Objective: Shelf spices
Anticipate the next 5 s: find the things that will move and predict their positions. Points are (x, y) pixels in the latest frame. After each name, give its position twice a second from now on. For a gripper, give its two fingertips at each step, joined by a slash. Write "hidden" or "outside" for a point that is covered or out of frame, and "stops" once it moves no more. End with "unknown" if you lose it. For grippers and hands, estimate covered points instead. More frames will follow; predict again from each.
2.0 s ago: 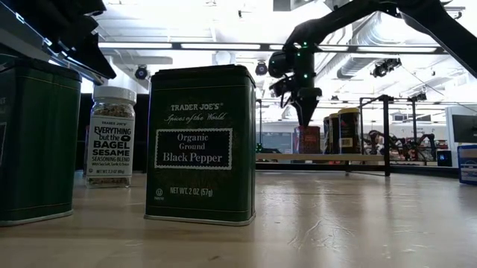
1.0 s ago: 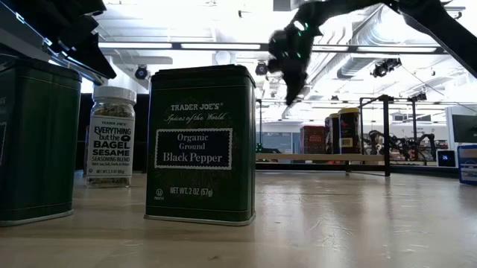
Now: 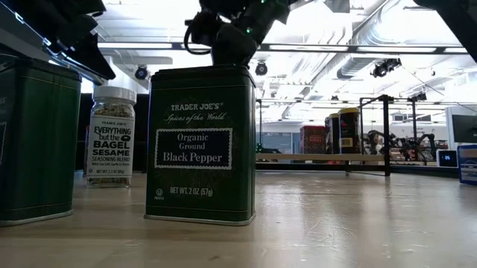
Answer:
red smoked paprika tin: hidden hidden hidden (282, 109) (307, 131) (316, 138) stops
red smoked paprika tin: (102, 151) (102, 151) (102, 151) (102, 151) (102, 151) (102, 151) (102, 151) (102, 151) (102, 151) (116, 151) (133, 151)
robot's left gripper: (109, 66)/(113, 66) (110, 66)/(113, 66) (110, 66)/(113, 66) (110, 66)/(113, 66) (110, 65)/(114, 65) (111, 64)/(115, 64) (112, 64)/(116, 64) (113, 64)/(117, 63) (73, 92)/(74, 90) (87, 120)/(88, 120) (139, 108)/(139, 108)
robot's right gripper: (204, 99)/(202, 106) (204, 137)/(202, 138) (226, 117)/(223, 119) (283, 103)/(280, 106) (310, 129)/(308, 129) (316, 132)/(314, 129) (317, 126)/(313, 118) (301, 115)/(295, 106) (256, 78)/(255, 78) (253, 72)/(251, 73) (228, 70)/(225, 78)

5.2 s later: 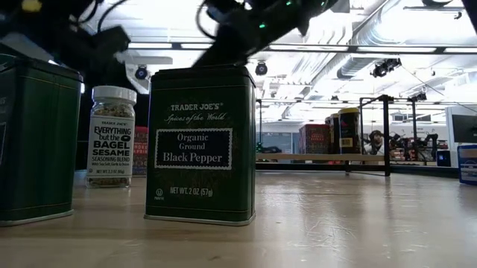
red smoked paprika tin: (139, 151) (139, 151) (139, 151) (157, 148) (248, 132) (312, 130) (315, 136) (316, 137) (319, 137) (322, 138) (323, 138)
robot's left gripper: (143, 95)/(143, 95) (120, 76)/(120, 76) (97, 85)/(97, 85) (97, 83)/(97, 83) (98, 79)/(98, 78) (103, 74)/(103, 74) (105, 73)/(105, 73) stops
robot's right gripper: (190, 72)/(190, 78) (131, 97)/(135, 100) (136, 135)/(140, 136) (154, 128)/(156, 130) (257, 90)/(251, 95) (306, 121)/(304, 121) (319, 129)/(315, 124) (323, 119)/(319, 112) (294, 119)/(294, 119) (303, 134)/(303, 133) (280, 107)/(280, 107)

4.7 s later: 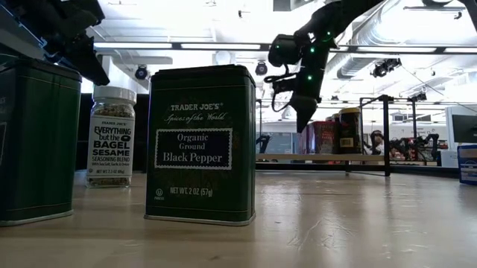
green-lidded spice jar: hidden hidden hidden hidden hidden (232, 80) (264, 107) (284, 129) (288, 135) stops
robot's right gripper: (299, 133)/(299, 132) (257, 77)/(257, 77) (225, 46)/(218, 53) (226, 78)/(200, 95) (210, 93)/(195, 102) (216, 74)/(213, 79) (264, 88)/(266, 89) (277, 119)/(280, 120) (280, 121)/(284, 122) (280, 113)/(285, 114) (249, 55)/(249, 61)

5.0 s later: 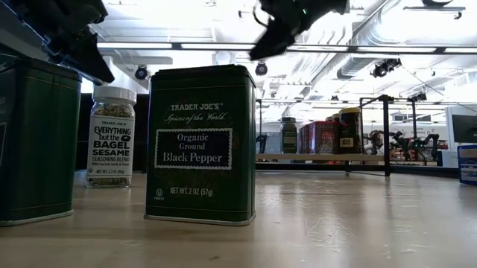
green-lidded spice jar: hidden hidden hidden hidden hidden (70, 44) (243, 19) (277, 87) (297, 129) (297, 132) (300, 132)
robot's left gripper: (111, 69)/(111, 69) (112, 68)/(112, 68) (111, 66)/(111, 66) (111, 65)/(111, 65) (111, 65)/(111, 65) (110, 65)/(111, 65) (112, 64)/(112, 64) (116, 60)/(116, 60) stops
robot's right gripper: (249, 55)/(249, 61) outside/(135, 1) outside/(23, 40) outside/(20, 75) outside/(9, 81) outside outside (279, 94)/(278, 98) (288, 109)/(287, 112) (290, 116)/(288, 117) (288, 120)/(286, 119)

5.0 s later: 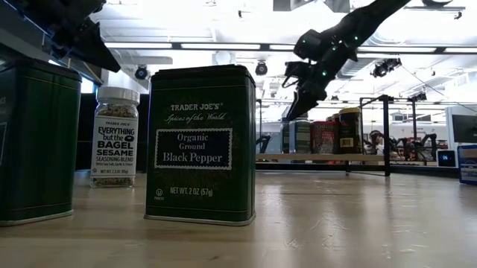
robot's left gripper: (118, 58)/(118, 58) (119, 57)/(119, 57) (120, 56)/(120, 56) (120, 56)/(120, 56) (120, 56)/(120, 56) (114, 61)/(114, 61) (16, 5)/(15, 4) outside outside (20, 106)/outside (56, 76)/(47, 63)
robot's right gripper: (288, 120)/(286, 119) (291, 101)/(288, 103) (297, 135)/(298, 134) (295, 132)/(295, 132) (297, 132)/(297, 132) (265, 108)/(265, 108) (242, 84)/(242, 84) (242, 87)/(242, 87) stops

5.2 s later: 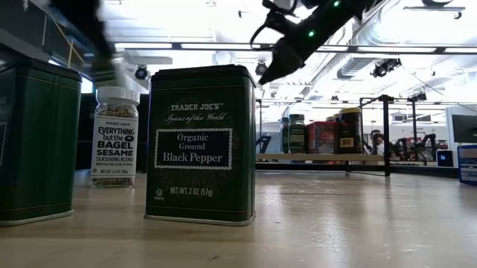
green-lidded spice jar: (110, 80) hidden (272, 143) (275, 146) (275, 146) (278, 134) (282, 122) (286, 114) (290, 120) (293, 126) (296, 130)
robot's left gripper: (109, 54)/(107, 46) (227, 90)/(230, 85) (267, 116)/(272, 110) (266, 107)/(273, 94) (192, 87)/(200, 79) (169, 99)/(178, 89) (170, 98)/(180, 89) (171, 96)/(181, 88) stops
robot's right gripper: (258, 84)/(258, 84) (306, 74)/(306, 74) (323, 75)/(323, 75) (327, 78)/(327, 78) (281, 72)/(281, 80) (253, 98)/(264, 104) (263, 127)/(275, 129) (282, 90)/(287, 92) (290, 116)/(292, 118) (283, 108)/(286, 108) (280, 93)/(280, 96)

